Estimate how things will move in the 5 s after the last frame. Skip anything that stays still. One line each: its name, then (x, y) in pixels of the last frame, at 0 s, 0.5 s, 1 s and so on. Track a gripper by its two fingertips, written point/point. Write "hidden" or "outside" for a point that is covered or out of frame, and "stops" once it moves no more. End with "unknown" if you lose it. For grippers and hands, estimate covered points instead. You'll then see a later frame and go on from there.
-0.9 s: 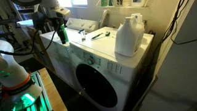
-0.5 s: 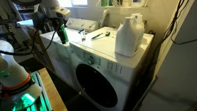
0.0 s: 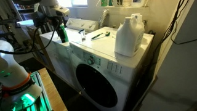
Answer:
gripper: (65, 43)/(61, 37) (64, 32)/(58, 30) (70, 24)/(64, 27) (74, 23)/(67, 26) (75, 22)/(68, 26) (78, 25)/(72, 29) (81, 27)/(75, 31) (83, 28)/(76, 31) (84, 28)/(78, 31) (85, 29)/(80, 31) (85, 29)/(81, 31)

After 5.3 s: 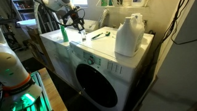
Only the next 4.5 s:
black round lid: (82, 30) (80, 25) (85, 24) (96, 30) (104, 38) (107, 45) stops
gripper: (84, 29)/(81, 31) (81, 25)/(77, 26) (88, 23)/(84, 24) (99, 31)/(96, 30) (106, 41)/(104, 39) (108, 47)/(107, 44) (109, 47)/(108, 45) (107, 41)/(104, 38) (101, 26)/(95, 26) (97, 15)/(89, 16)

